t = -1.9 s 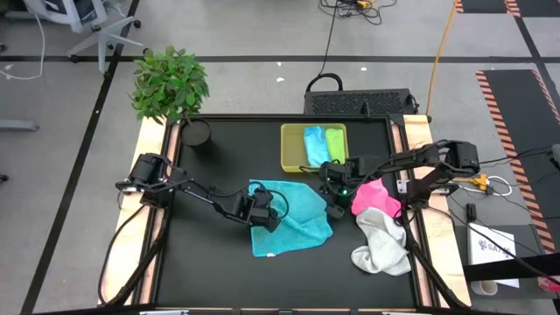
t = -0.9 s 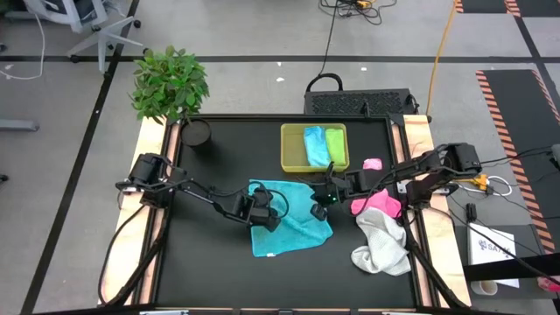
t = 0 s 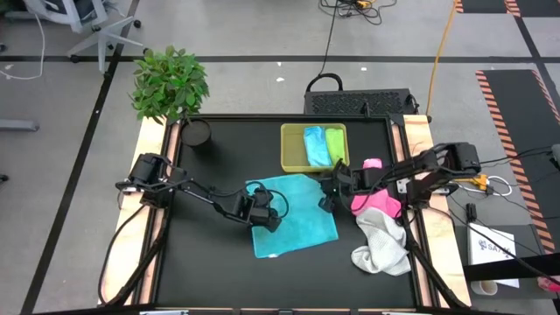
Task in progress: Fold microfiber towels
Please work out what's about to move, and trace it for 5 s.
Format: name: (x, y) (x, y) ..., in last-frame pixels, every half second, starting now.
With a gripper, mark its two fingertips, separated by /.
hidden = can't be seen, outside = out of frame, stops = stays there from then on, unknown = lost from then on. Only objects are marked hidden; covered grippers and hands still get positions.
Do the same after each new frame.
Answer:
teal microfiber towel: (291, 215) (291, 215) (291, 215) (291, 228) (288, 237) stops
left gripper: (267, 227)/(270, 224) (267, 227)/(270, 224) (267, 227)/(270, 224) (264, 239)/(268, 236) (260, 244)/(264, 241) (256, 240)/(262, 236) (250, 236)/(261, 230) (242, 228)/(257, 223) (235, 215)/(254, 214) (235, 214)/(253, 212) (235, 212)/(251, 210)
right gripper: (324, 206)/(328, 208) (320, 208)/(335, 218) (322, 227)/(337, 239) (327, 246)/(335, 252) (325, 250)/(333, 256) (313, 228)/(330, 241) (305, 210)/(323, 225) (301, 208)/(321, 220) stops

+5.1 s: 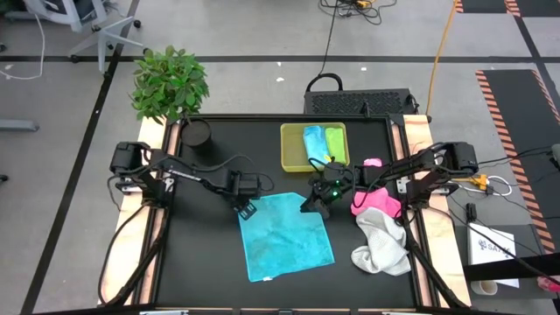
teal microfiber towel: (285, 237) (286, 237) (286, 237) (287, 236) (290, 243) (291, 247) stops
left gripper: (235, 212)/(251, 209) (238, 214)/(249, 212) (242, 216)/(246, 214) (244, 221)/(247, 219) (243, 242)/(247, 241) (248, 259)/(251, 257) stops
right gripper: (302, 210)/(321, 216) (302, 209)/(321, 215) (302, 208)/(321, 214) (303, 200)/(322, 207) (305, 194)/(324, 203) (305, 187)/(325, 197) (296, 189)/(316, 196) (296, 201)/(318, 205) (296, 211)/(317, 213) (299, 219)/(317, 220) (308, 227)/(318, 227)

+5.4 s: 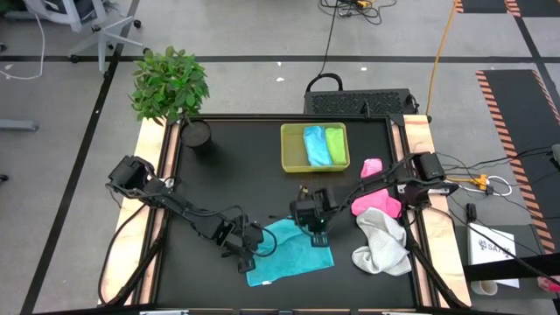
teal microfiber towel: (291, 249) (291, 249) (291, 249) (291, 249) (291, 249) (290, 250) (289, 251) (288, 253) (287, 255) (287, 258) (286, 261)
left gripper: (248, 258)/(252, 256) (248, 258)/(252, 256) (248, 258)/(252, 256) (248, 258)/(252, 256) (248, 258)/(252, 256) (248, 258)/(252, 257) (248, 259)/(252, 257) (248, 259)/(251, 258) (245, 260)/(248, 259) (239, 268)/(242, 266) (237, 278)/(241, 276)
right gripper: (315, 233)/(319, 233) (306, 221)/(322, 220) (306, 217)/(321, 217) (308, 216)/(320, 216) (312, 218)/(317, 218) (316, 222)/(319, 222) (322, 230)/(325, 230) (325, 235)/(328, 236) (325, 236)/(328, 237) (327, 248)/(331, 249) (326, 261)/(330, 263)

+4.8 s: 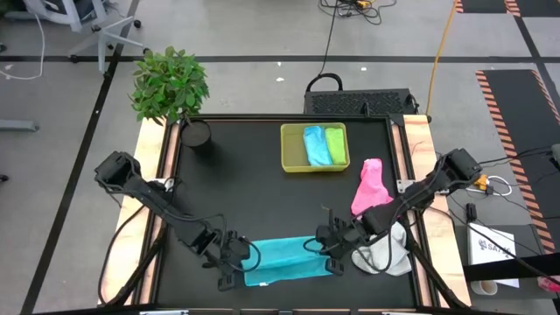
teal microfiber towel: (287, 260) (286, 263) (289, 269) (291, 271) (292, 271) (290, 267) (289, 245) (296, 232) stops
left gripper: (235, 275)/(239, 273) (241, 282)/(244, 280) (239, 284)/(244, 278) (240, 281)/(247, 272) (243, 277)/(251, 265) (247, 267)/(250, 264) (250, 245)/(254, 242) (250, 235)/(256, 230) (250, 228)/(261, 219) stops
right gripper: (329, 258)/(333, 260) (322, 266)/(326, 268) (328, 274)/(332, 277) (328, 272)/(335, 279) (327, 269)/(335, 280) (326, 270)/(329, 273) (322, 251)/(325, 254) (326, 232)/(332, 237) (320, 224)/(332, 233) (323, 227)/(336, 238) (329, 232)/(341, 244)

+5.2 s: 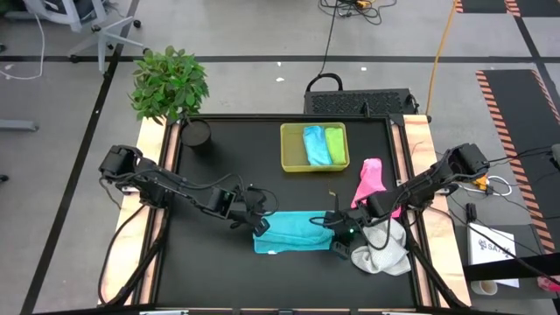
left gripper: (253, 229)/(264, 220) (256, 232)/(266, 223) (262, 234)/(266, 231) (262, 234)/(266, 231) (262, 235)/(266, 231) (262, 235)/(265, 232) (261, 234)/(264, 230) stops
right gripper: (331, 234)/(343, 246) (326, 230)/(338, 241) (325, 225)/(337, 236) (324, 227)/(335, 236) (328, 231)/(336, 238) (332, 235)/(338, 239) (334, 236)/(339, 240) (332, 227)/(342, 234) (332, 221)/(346, 230) (335, 229)/(343, 234) (336, 227)/(340, 229)

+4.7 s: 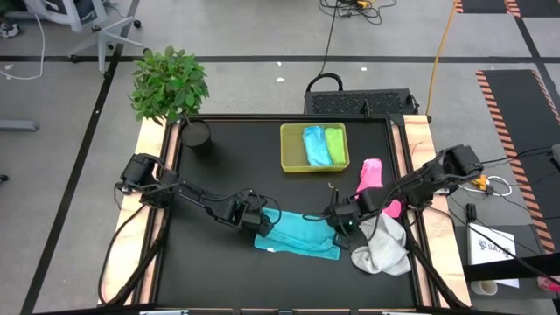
right gripper: (336, 234)/(340, 236) (337, 222)/(340, 225) (336, 221)/(340, 225) (335, 227)/(340, 232) (334, 233)/(340, 239) (334, 235)/(342, 242) (335, 235)/(344, 244) (332, 233)/(344, 243) (328, 228)/(341, 239) (328, 226)/(337, 234) (330, 227)/(334, 231)

